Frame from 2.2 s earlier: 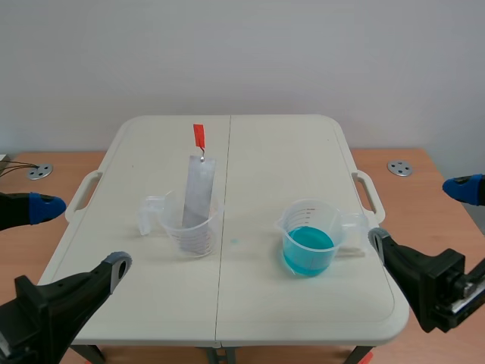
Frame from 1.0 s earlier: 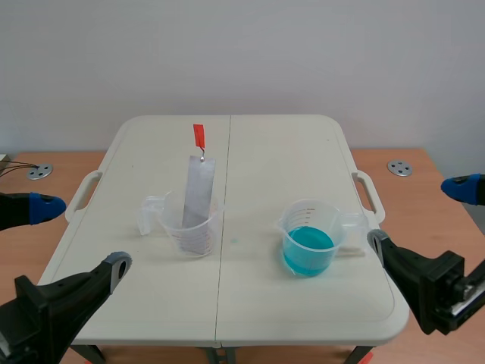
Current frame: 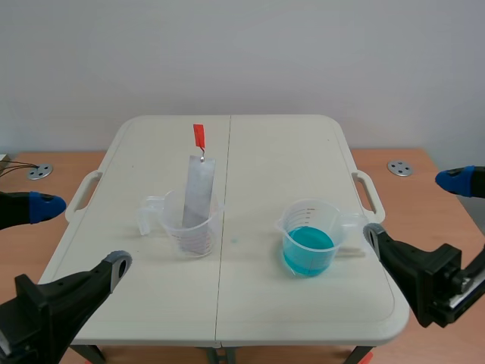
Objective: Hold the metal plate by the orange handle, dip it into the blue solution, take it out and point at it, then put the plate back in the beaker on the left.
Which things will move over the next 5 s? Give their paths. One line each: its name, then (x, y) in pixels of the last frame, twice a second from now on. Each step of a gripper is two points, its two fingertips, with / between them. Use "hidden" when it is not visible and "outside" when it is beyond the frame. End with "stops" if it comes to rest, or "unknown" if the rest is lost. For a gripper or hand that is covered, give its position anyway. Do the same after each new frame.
metal plate with orange handle: (198, 196) (198, 196) (198, 196) (198, 196) (198, 196) (198, 196) (198, 196) (198, 196) (196, 196) (193, 195) (182, 192)
robot's left gripper: (62, 212)/(121, 255) (87, 232)/(87, 232) outside outside outside stops
robot's right gripper: (381, 227)/(450, 183) (350, 218)/(414, 174) (298, 198)/(355, 158) (252, 181)/(305, 152) (215, 164)/(266, 142) (188, 143)/(238, 125) (175, 147)/(223, 132) (169, 141)/(211, 129) (182, 138)/(201, 133) (186, 139)/(187, 138) (156, 137)/(157, 137)

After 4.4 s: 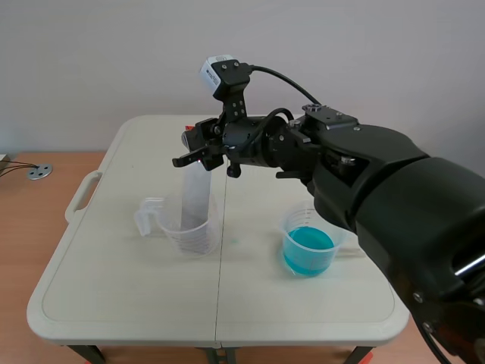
metal plate with orange handle: (196, 196) (185, 193) (174, 190) (166, 179) (170, 143) (195, 115) (227, 99) (299, 103) (333, 102) stops
robot's left gripper: outside outside outside outside outside outside outside (0, 203)/(0, 203) (119, 197)/(119, 197) (215, 192)/(215, 192) (259, 187)/(259, 187)
robot's right gripper: (189, 136)/(191, 136) (161, 138)/(162, 138) (149, 137)/(150, 136) (142, 123)/(143, 123) (149, 83)/(150, 82) (160, 25)/(162, 24) (218, 6)/(219, 5) (305, 20)/(306, 19) (351, 13)/(352, 12) (350, 18)/(351, 17) (350, 19)/(351, 18)

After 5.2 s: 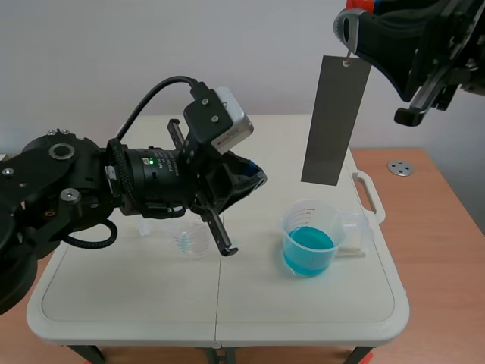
metal plate with orange handle: (335, 105) (335, 105) (335, 105) (336, 112) (338, 131) (333, 148) (323, 166) (316, 199) (315, 219) stops
robot's left gripper: (259, 179)/(259, 179) (259, 175)/(259, 175) (157, 147)/(157, 147) outside outside outside outside outside stops
robot's right gripper: (350, 19)/(351, 18) (350, 19)/(351, 18) (350, 19)/(351, 18) (349, 26)/(350, 25) (356, 47)/(357, 47) (343, 80)/(344, 79) (320, 104)/(320, 103) (324, 141)/(325, 140) (314, 173)/(314, 173) stops

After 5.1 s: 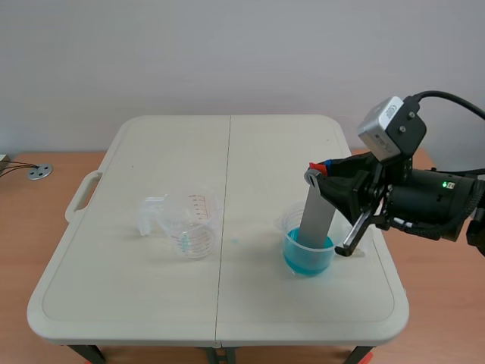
metal plate with orange handle: (316, 220) (315, 219) (313, 216) (305, 201) (311, 180) (316, 155) (321, 128) (330, 117) (328, 120) stops
robot's left gripper: outside outside outside outside outside outside outside (54, 243)/(54, 243) (23, 226)/(23, 226) (163, 232)/(163, 232) (238, 221)/(238, 221)
robot's right gripper: (314, 174)/(314, 173) (313, 171)/(314, 170) (313, 170)/(314, 169) (302, 155)/(303, 154) (313, 117)/(314, 116) (325, 84)/(326, 83) (325, 54)/(326, 52) (334, 38)/(335, 36) (333, 36)/(334, 35) (333, 40)/(334, 39) (333, 40)/(334, 39)

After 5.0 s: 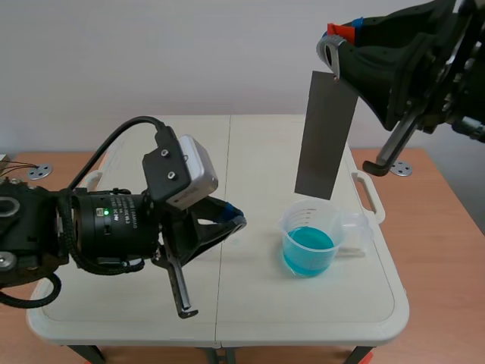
metal plate with orange handle: (327, 122) (326, 123) (325, 123) (325, 123) (313, 116) (301, 110) (277, 107) (235, 109) (194, 110) (187, 136) (187, 148)
robot's left gripper: (238, 221)/(238, 221) (267, 204)/(267, 204) (270, 195)/(270, 195) (242, 186)/(242, 186) (59, 185)/(59, 185) outside outside outside outside stops
robot's right gripper: (333, 40)/(334, 39) (333, 40)/(334, 39) (333, 40)/(334, 39) (333, 40)/(334, 39) (333, 38)/(335, 36) (329, 32)/(330, 31) (271, 21)/(272, 20) (200, 1)/outside (164, 21)/(164, 19) (162, 70)/(163, 69) (166, 89)/(166, 88)

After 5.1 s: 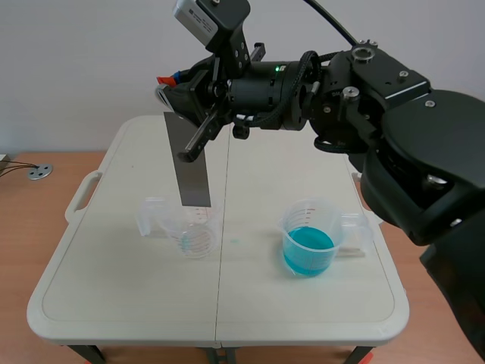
metal plate with orange handle: (187, 150) (182, 179) (186, 185) (191, 192) (194, 197) stops
robot's left gripper: outside outside outside outside outside outside outside outside outside outside outside/(25, 175)
robot's right gripper: (166, 89)/(166, 88) (165, 122)/(165, 121) (177, 140)/(177, 139) (182, 144)/(183, 144) (181, 146)/(184, 144) (181, 146)/(184, 144) (166, 144)/(203, 122) (170, 144)/(220, 118) (211, 140)/(261, 104) (265, 170)/(319, 129) (301, 195)/(361, 148)

